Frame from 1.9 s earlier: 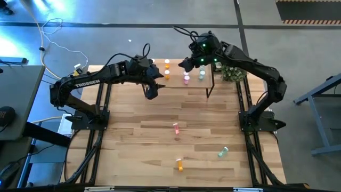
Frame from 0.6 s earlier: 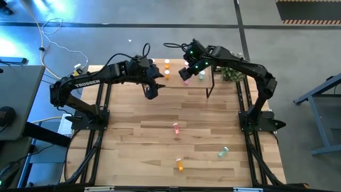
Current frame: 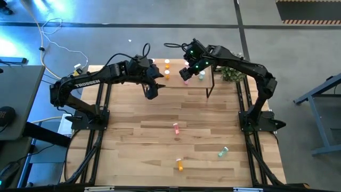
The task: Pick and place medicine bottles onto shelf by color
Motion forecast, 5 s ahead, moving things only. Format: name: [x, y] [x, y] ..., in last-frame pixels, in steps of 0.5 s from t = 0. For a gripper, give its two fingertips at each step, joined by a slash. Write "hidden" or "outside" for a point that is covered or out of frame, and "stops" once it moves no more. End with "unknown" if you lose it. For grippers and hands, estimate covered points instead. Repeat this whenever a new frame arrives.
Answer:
robot's right gripper: [182, 76]/[186, 74] [184, 84]/[188, 81] [188, 89]/[190, 84] [188, 90]/[190, 85] [186, 88]/[187, 83] [184, 88]/[186, 83] [185, 88]/[187, 83] [182, 82]/[186, 79] [184, 73]/[189, 71] stops

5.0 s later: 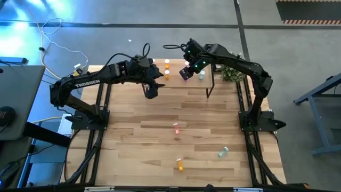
robot's right gripper: [185, 75]/[189, 72] [184, 77]/[188, 74] [185, 78]/[188, 75] [185, 77]/[188, 75] [185, 80]/[188, 78] [185, 81]/[188, 79] [186, 81]/[189, 78] [185, 81]/[189, 78] [184, 81]/[188, 77] [187, 76]/[191, 74] [196, 95]/[200, 92]

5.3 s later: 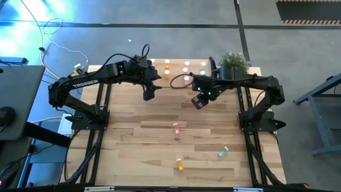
coral pink medicine bottle: [176, 129] [176, 129] [176, 129] [176, 129] [176, 129] hidden hidden hidden hidden hidden [168, 123]
robot's left gripper: [161, 79]/[162, 88] [156, 92]/[156, 100] [150, 104]/[152, 111] [146, 116]/[148, 124] [144, 119]/[147, 126] [142, 115]/[144, 123] [141, 110]/[143, 118] [141, 107]/[144, 114] [141, 107]/[144, 114] [141, 107]/[143, 115] [139, 106]/[140, 113]
robot's right gripper: [201, 101]/[206, 98] [208, 112]/[213, 109] [194, 118]/[198, 115] [185, 118]/[188, 114] [179, 125]/[182, 121] [176, 131]/[181, 128] [175, 129]/[180, 126] [175, 131]/[180, 128] [177, 131]/[181, 128] [178, 130]/[181, 129] [169, 130]/[171, 128]

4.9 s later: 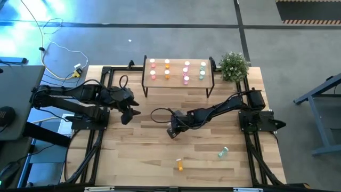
coral pink medicine bottle: [172, 125] [154, 114] [151, 112] [149, 110] [147, 109] [147, 109] [147, 109] [147, 101] [147, 86] [151, 78] [152, 78]
robot's left gripper: [139, 106]/[141, 113] [138, 106]/[138, 114] [140, 107]/[139, 115] [146, 105]/[146, 113] [147, 106]/[146, 112] [146, 107]/[146, 111] [147, 107]/[146, 111] [146, 102]/[146, 106] [147, 85]/[147, 89] [150, 78]/[150, 82] [151, 81]/[152, 85]
robot's right gripper: [172, 130]/[174, 129] [155, 119]/[157, 117] [149, 115]/[151, 112] [148, 114]/[148, 111] [148, 113]/[149, 109] [148, 113]/[149, 109] [148, 113]/[149, 108] [151, 105]/[153, 99] [161, 81]/[165, 75] [172, 65]/[176, 60] [174, 64]/[179, 59]

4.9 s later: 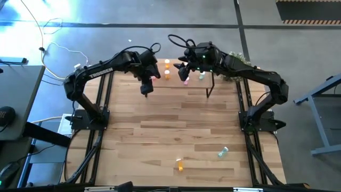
robot's left gripper: [151, 81]/[151, 84] [151, 80]/[152, 84] [152, 79]/[152, 83] [152, 79]/[152, 84] [151, 76]/[152, 83] [151, 75]/[153, 82] [151, 72]/[152, 80] [153, 65]/[155, 73] [152, 66]/[156, 71] [150, 67]/[155, 71] [150, 69]/[155, 73]

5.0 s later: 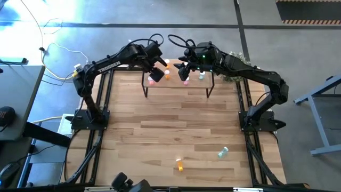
robot's left gripper: [150, 69]/[155, 74] [149, 70]/[154, 75] [148, 67]/[152, 72] [148, 65]/[153, 71] [150, 72]/[153, 78] [148, 93]/[149, 99] [146, 103]/[146, 110] [145, 104]/[144, 111] stops
robot's right gripper: [174, 64]/[179, 59] [174, 64]/[179, 59] [174, 63]/[178, 58] [174, 64]/[178, 59] [179, 83]/[184, 80] [177, 110]/[182, 108] [176, 141]/[181, 138] [176, 158]/[182, 155] [177, 163]/[182, 159] [177, 165]/[182, 162] [178, 163]/[181, 161]

